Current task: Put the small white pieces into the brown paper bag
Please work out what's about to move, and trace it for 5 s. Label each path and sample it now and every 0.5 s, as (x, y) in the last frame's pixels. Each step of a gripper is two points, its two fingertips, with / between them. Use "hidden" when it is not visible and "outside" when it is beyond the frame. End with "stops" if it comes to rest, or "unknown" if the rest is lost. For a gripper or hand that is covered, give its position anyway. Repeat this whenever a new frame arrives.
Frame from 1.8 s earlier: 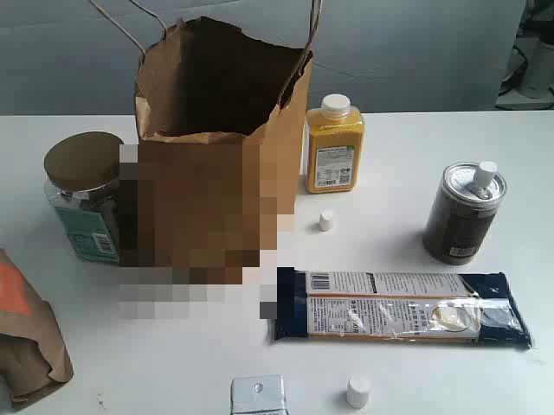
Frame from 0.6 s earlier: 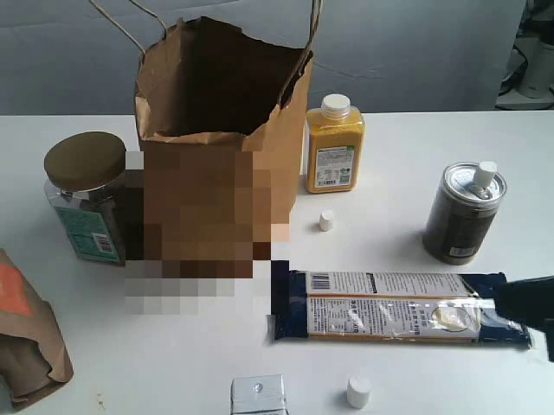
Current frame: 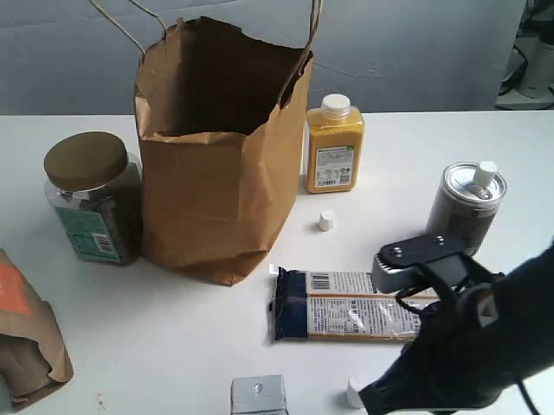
small white cylinder: (358, 392) (358, 392) hidden hidden hidden (252, 48) hidden hidden hidden hidden hidden
robot's right gripper: (397, 401)/(397, 401) (340, 389)/(370, 375) (348, 403)/(377, 389) (352, 366)/(358, 363) (290, 169)/(296, 169) outside (171, 17)/(185, 15) outside (347, 155)/(347, 155) (519, 184)/(530, 183) (474, 174)/(524, 171)

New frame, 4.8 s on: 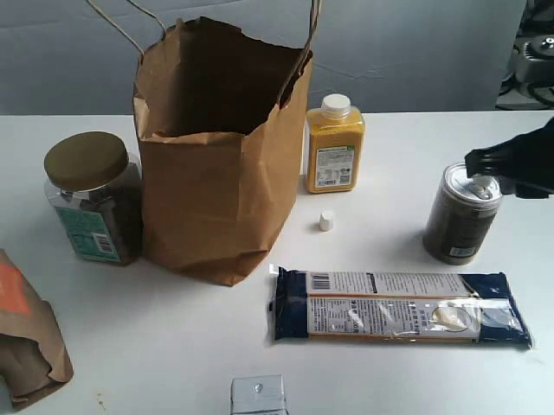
small white cylinder: (485, 174) (485, 174) (485, 174) (485, 174) (485, 174) hidden (300, 179) hidden (216, 121) hidden hidden
robot's right gripper: (502, 184)/(543, 182) (449, 151)/(495, 147) (464, 152)/(511, 149) (464, 177)/(502, 176) (489, 177)/(495, 176) (426, 208)/(431, 207) (225, 128)/(231, 127) outside (172, 67)/(221, 71) (167, 72)/(170, 72) (333, 221)/(333, 221)

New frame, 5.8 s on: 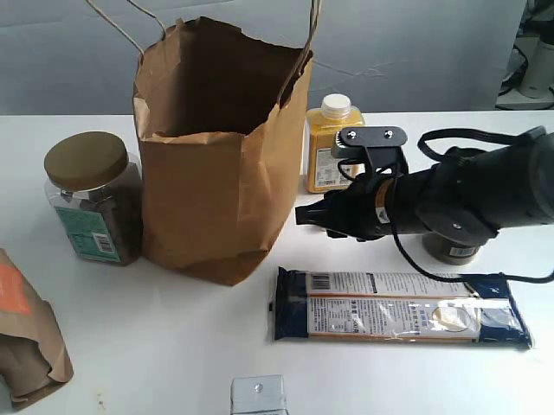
small white cylinder: (326, 220) (323, 221) hidden hidden (378, 221) (291, 164) hidden hidden hidden (198, 75) (183, 69)
robot's right gripper: (317, 218)/(345, 216) (310, 209)/(336, 207) (319, 224)/(339, 223) (335, 229)/(337, 229) (364, 227)/(366, 227) (285, 213)/(287, 212) (162, 37)/(165, 37) (168, 55)/(183, 56) (167, 68)/(217, 72) (199, 80)/(247, 85) (180, 69)/(245, 78)

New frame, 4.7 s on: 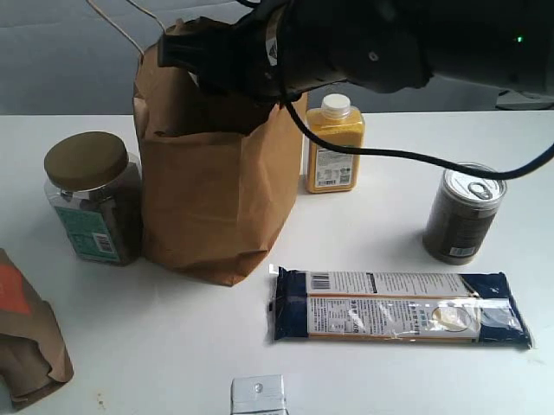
small white cylinder: (198, 75) (183, 69) hidden hidden hidden hidden hidden hidden hidden hidden hidden
robot's right gripper: (196, 75)/(244, 79) (170, 67)/(252, 79) (194, 56)/(196, 56) (96, 47)/(96, 47) (203, 122)/(203, 122) (485, 171)/(485, 171) outside outside outside outside outside

